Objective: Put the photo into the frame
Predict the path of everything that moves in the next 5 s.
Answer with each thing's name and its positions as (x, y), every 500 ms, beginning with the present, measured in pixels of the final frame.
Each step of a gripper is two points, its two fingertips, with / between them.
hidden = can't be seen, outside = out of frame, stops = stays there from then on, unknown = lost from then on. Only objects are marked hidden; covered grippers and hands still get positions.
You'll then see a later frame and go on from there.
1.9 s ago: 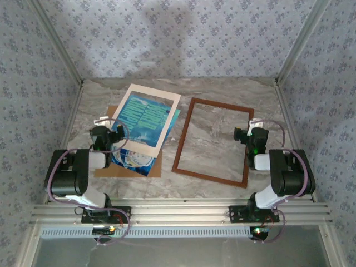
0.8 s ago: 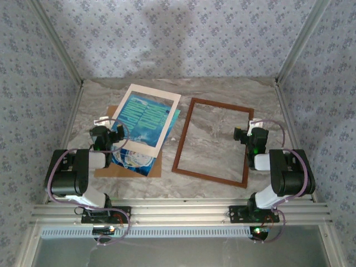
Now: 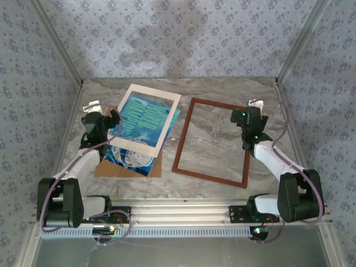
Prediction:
brown wooden frame: (216, 141) (216, 141) (216, 140) (216, 139) (216, 139) (217, 136) (218, 132) (219, 129) stops
robot's left gripper: (93, 115)/(112, 109) (119, 127)/(136, 121) (121, 139)/(138, 133) (121, 139)/(138, 133) (120, 140)/(137, 134) (118, 141)/(136, 135) (120, 142)/(137, 136) (123, 150)/(140, 143) (125, 153)/(141, 145) stops
robot's right gripper: (238, 111)/(258, 116) (189, 123)/(204, 125) (180, 126)/(194, 129) (183, 130)/(191, 132) (184, 129)/(188, 129) (186, 124)/(190, 124) (178, 122)/(188, 122) (164, 142)/(172, 142) (160, 142)/(167, 143) (159, 140)/(166, 142) (155, 133)/(162, 135)

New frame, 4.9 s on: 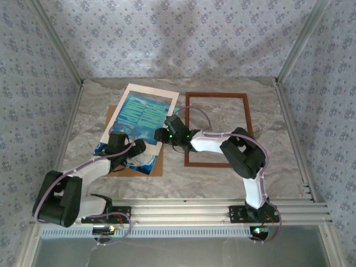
clear plastic sheet: (142, 122) (141, 121) (141, 120) (140, 118) (147, 116) (155, 114) (174, 120) (181, 128) (178, 125) (175, 121) (177, 119)
robot's left gripper: (127, 153)/(142, 145) (127, 153)/(142, 145) (127, 153)/(142, 145) (120, 150)/(136, 141) (111, 142)/(126, 132) (110, 143)/(125, 133) (123, 142)/(138, 133) (138, 143)/(153, 135) stops
robot's right gripper: (156, 135)/(163, 137) (156, 133)/(162, 135) (154, 133)/(159, 135) (159, 132)/(159, 132) (166, 135)/(166, 135) (177, 135)/(177, 135) (196, 143)/(196, 143) (204, 150)/(207, 150) (202, 142)/(210, 143) (198, 135)/(204, 136) (194, 136)/(199, 137)

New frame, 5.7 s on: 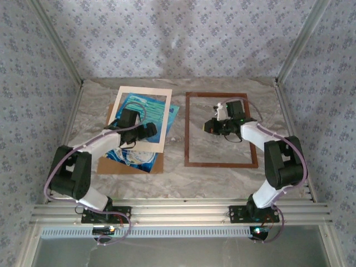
clear plastic sheet: (182, 116) (199, 111) (206, 112) (210, 116) (214, 119) (216, 121) (217, 122) stops
robot's right gripper: (203, 128)/(203, 128) (220, 116)/(220, 116) (228, 114)/(228, 114) (232, 115)/(232, 115) (237, 116)/(237, 116) (239, 116)/(239, 116) (240, 117)/(240, 117) (240, 118)/(240, 118) (241, 116)/(241, 116) (241, 117)/(241, 117) (237, 117)/(238, 117)

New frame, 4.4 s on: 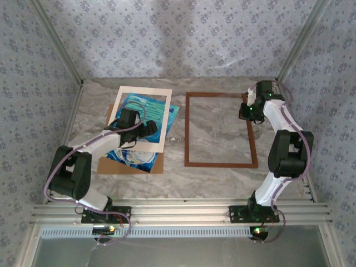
robot's left gripper: (138, 135)/(154, 128) (138, 135)/(154, 128) (138, 135)/(154, 128) (138, 135)/(154, 128) (138, 135)/(154, 128) (135, 136)/(151, 129) (120, 143)/(135, 134) (121, 145)/(136, 136) stops
robot's right gripper: (241, 117)/(241, 117) (238, 116)/(238, 116) (237, 118)/(238, 118) (237, 117)/(246, 120) (235, 124)/(252, 125) (229, 115)/(245, 119) (176, 132)/(187, 134) (162, 142)/(169, 143) (159, 141)/(165, 143) (158, 137)/(163, 138) (158, 133)/(159, 134)

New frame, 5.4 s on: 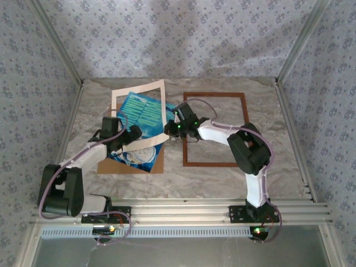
white mat border: (139, 116) (159, 112) (179, 109) (195, 110) (204, 117) (212, 123) (218, 123) (216, 123) (217, 124) stops
robot's left gripper: (124, 142)/(138, 132) (127, 135)/(142, 127) (133, 136)/(148, 128) (134, 139)/(149, 131) stops
robot's right gripper: (165, 131)/(165, 131) (190, 125)/(190, 125) (216, 125)/(216, 125) (224, 123)/(224, 123) (233, 132)/(233, 132) (241, 138)/(241, 138) (247, 139)/(247, 139) (244, 138)/(244, 138) (242, 139)/(242, 139) (243, 142)/(243, 142) (239, 138)/(239, 138)

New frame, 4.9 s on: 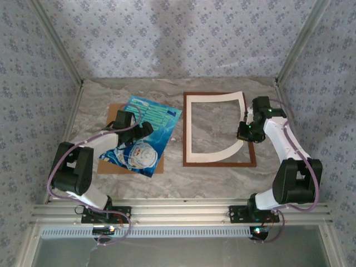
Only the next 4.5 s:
robot's left gripper: (135, 138)/(150, 130) (135, 138)/(150, 130) (135, 138)/(150, 130) (135, 138)/(150, 130) (126, 140)/(141, 131) (120, 146)/(134, 137) (121, 149)/(135, 139) (125, 150)/(140, 140) (126, 154)/(141, 144) (127, 153)/(141, 143)
robot's right gripper: (239, 139)/(240, 139) (238, 138)/(240, 138) (236, 137)/(250, 140) (236, 134)/(257, 136) (189, 133)/(203, 134) (159, 142)/(170, 143) (161, 137)/(172, 139) (156, 133)/(167, 135) (151, 128)/(163, 132) (157, 128)/(169, 132)

